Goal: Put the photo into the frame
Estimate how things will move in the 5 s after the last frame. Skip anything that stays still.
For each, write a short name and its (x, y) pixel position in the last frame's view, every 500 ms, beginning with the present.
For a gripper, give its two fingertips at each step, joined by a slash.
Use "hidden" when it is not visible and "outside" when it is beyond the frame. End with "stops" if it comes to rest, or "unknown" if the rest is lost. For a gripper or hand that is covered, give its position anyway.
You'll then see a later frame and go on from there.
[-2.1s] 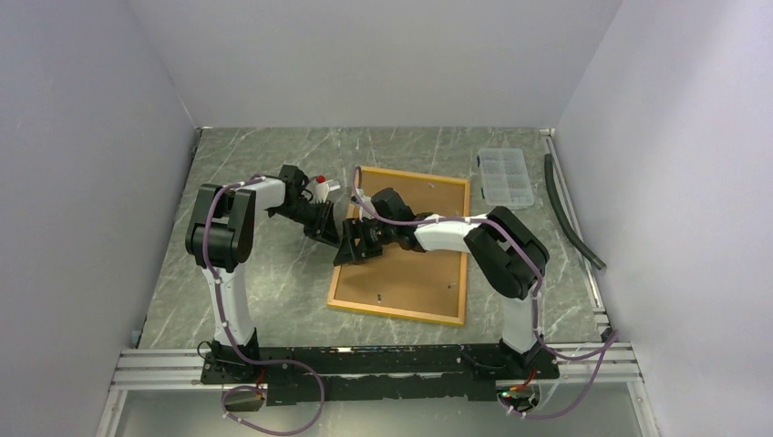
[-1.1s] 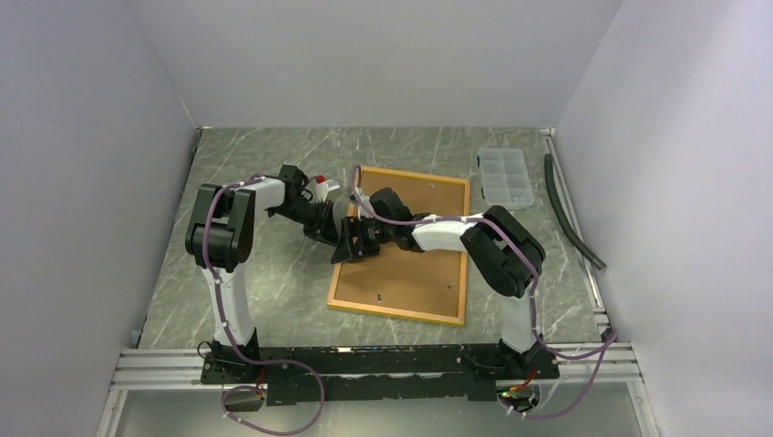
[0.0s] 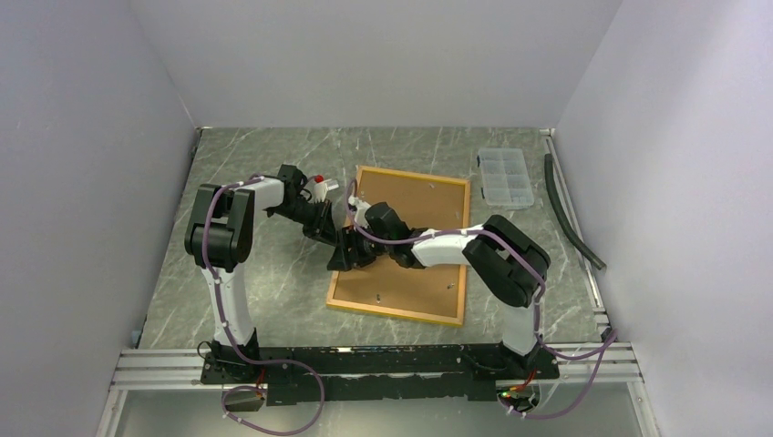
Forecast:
robot's left gripper: (341, 245)/(342, 245) (341, 245)/(342, 245) (342, 245)/(343, 245) (340, 247)/(341, 247) (341, 251)/(342, 251) (341, 251)/(342, 251) (341, 251)/(342, 251) (341, 250)/(341, 250) (341, 251)/(342, 250) (340, 247)/(341, 246) (333, 202)/(342, 198)
robot's right gripper: (329, 267)/(344, 261) (328, 265)/(344, 260) (334, 266)/(352, 254) (362, 268)/(379, 241) (355, 267)/(368, 238) (349, 262)/(362, 236) (346, 261)/(359, 236) (344, 260)/(359, 237) (345, 264)/(361, 241) (343, 260)/(361, 236) (355, 200)/(377, 186)

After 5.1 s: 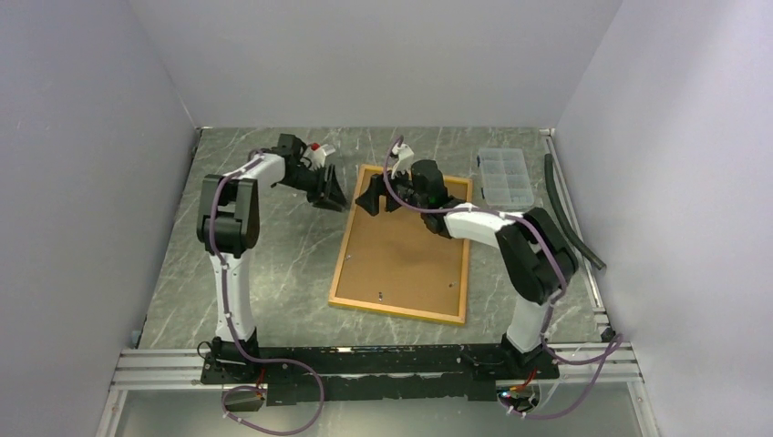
wooden picture frame: (406, 243) (406, 243) (406, 243) (406, 243) (406, 243) (406, 243) (406, 243) (406, 243) (406, 243) (400, 239) (380, 232)
robot's left gripper: (341, 209)/(348, 206) (349, 206)/(352, 204) (352, 204)/(353, 203) (352, 204)/(353, 203) (352, 204)/(353, 203) (352, 204)/(353, 203) (352, 205)/(352, 205) (339, 202)/(340, 202) (334, 242)/(336, 243) (333, 251)/(335, 252) (324, 271)/(326, 272)
robot's right gripper: (356, 201)/(376, 191) (352, 192)/(370, 190) (356, 187)/(373, 187) (352, 189)/(368, 188) (349, 193)/(363, 192) (348, 193)/(362, 193) (346, 191)/(360, 192) (356, 185)/(374, 185) (438, 192)/(466, 200) (441, 208)/(469, 218) (383, 172)/(407, 179)

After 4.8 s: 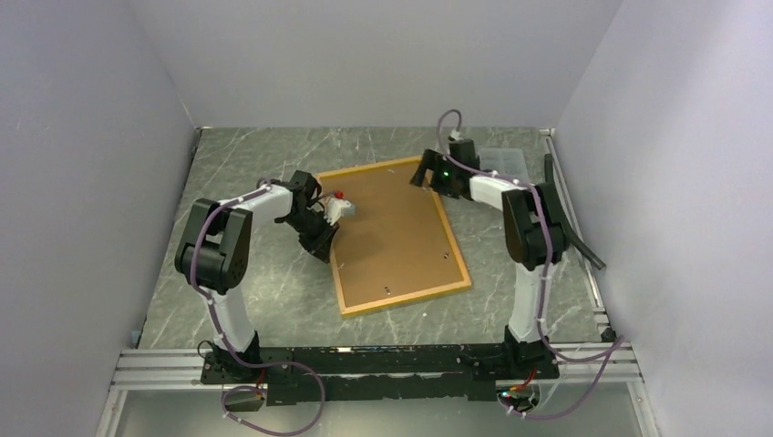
wooden picture frame: (388, 231) (368, 234) (368, 234) (368, 234) (370, 238) (379, 249) stops
robot's left gripper: (328, 260)/(329, 261) (329, 280)/(333, 287) (295, 171)/(305, 177) (288, 189)/(294, 189) (286, 224)/(290, 225) (288, 249)/(294, 250) (297, 239)/(302, 236) stops
robot's right gripper: (410, 182)/(435, 191) (369, 176)/(393, 179) (412, 197)/(440, 204) (420, 263)/(446, 276) (427, 240)/(452, 254) (428, 208)/(456, 218) (338, 220)/(363, 220) (308, 222)/(328, 223) (300, 223)/(318, 225) (298, 221)/(316, 224) (296, 220)/(312, 223)

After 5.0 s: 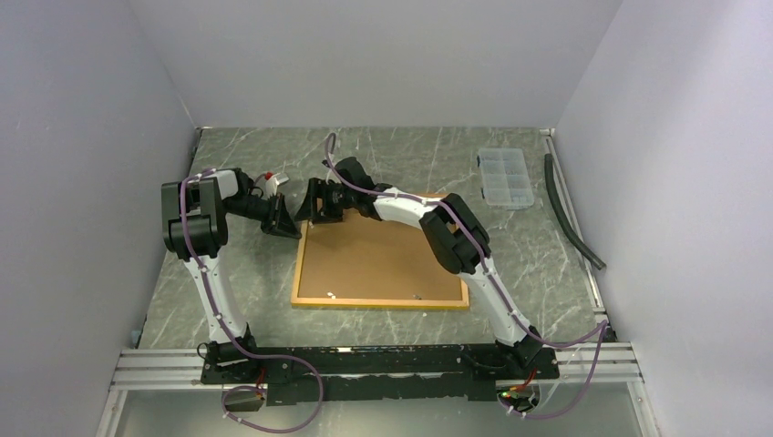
wooden picture frame: (380, 249) (381, 249) (382, 249) (382, 249) (380, 244) (376, 233) (376, 232) (376, 232) (380, 238) stops
robot's left gripper: (301, 236)/(302, 236) (301, 236)/(302, 236) (298, 234)/(299, 234) (293, 253)/(294, 253) (297, 268)/(298, 268) (312, 289)/(313, 292) (297, 216)/(301, 220) (292, 206)/(296, 206) (301, 240)/(303, 240) (294, 235)/(300, 235) (304, 250)/(307, 249)
robot's right gripper: (295, 220)/(312, 223) (293, 222)/(308, 224) (304, 211)/(326, 213) (425, 204)/(454, 214) (437, 225)/(465, 238) (410, 176)/(436, 187) (420, 168)/(450, 177) (422, 268)/(447, 283) (420, 238)/(444, 253) (396, 223)/(423, 230) (325, 235)/(346, 235)

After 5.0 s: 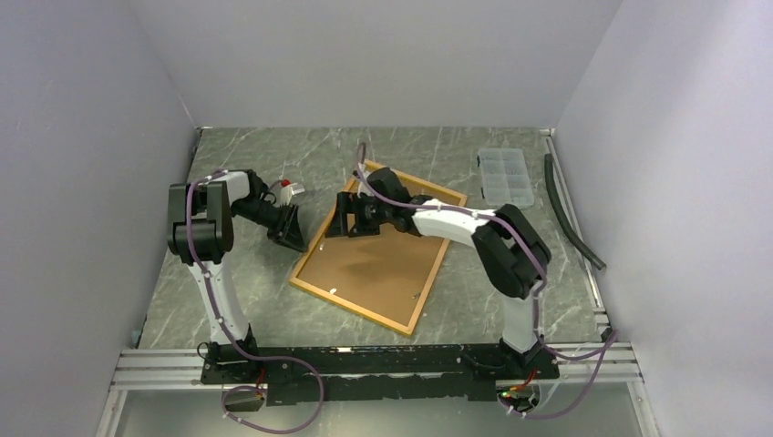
robot's left gripper: (304, 250)/(307, 249) (306, 250)/(308, 250) (307, 250)/(308, 250) (307, 250)/(308, 250) (307, 250)/(308, 250) (306, 250)/(307, 250) (305, 251)/(306, 250) (298, 254)/(300, 255) (306, 272)/(308, 273) (322, 285)/(323, 286) (306, 219)/(309, 218)
robot's right gripper: (327, 235)/(348, 235) (311, 250)/(331, 250) (305, 245)/(325, 245) (301, 245)/(321, 246) (300, 245)/(320, 246) (299, 244)/(319, 245) (308, 243)/(330, 244) (425, 226)/(451, 238) (427, 232)/(452, 247) (417, 207)/(443, 219) (364, 183)/(390, 188)

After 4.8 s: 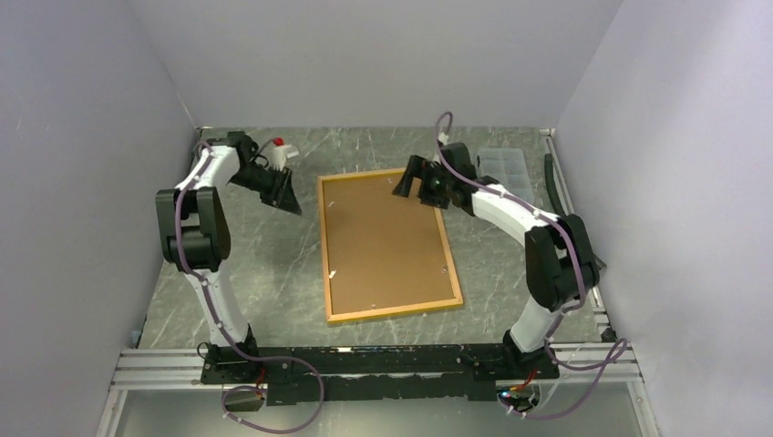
robot's left gripper: (300, 212)/(303, 213) (315, 221)/(319, 218) (319, 222)/(322, 220) (320, 222)/(322, 221) (320, 222)/(322, 221) (320, 222)/(322, 221) (317, 223)/(319, 221) (305, 241)/(310, 242) (316, 266)/(319, 268) (337, 290)/(340, 294) (324, 248)/(330, 254)
robot's right gripper: (393, 193)/(420, 201) (336, 195)/(361, 198) (321, 198)/(343, 202) (311, 196)/(332, 202) (309, 195)/(329, 202) (305, 196)/(324, 203) (305, 196)/(325, 201) (406, 164)/(431, 173) (417, 201)/(442, 211) (376, 170)/(400, 177) (408, 169)/(435, 179)

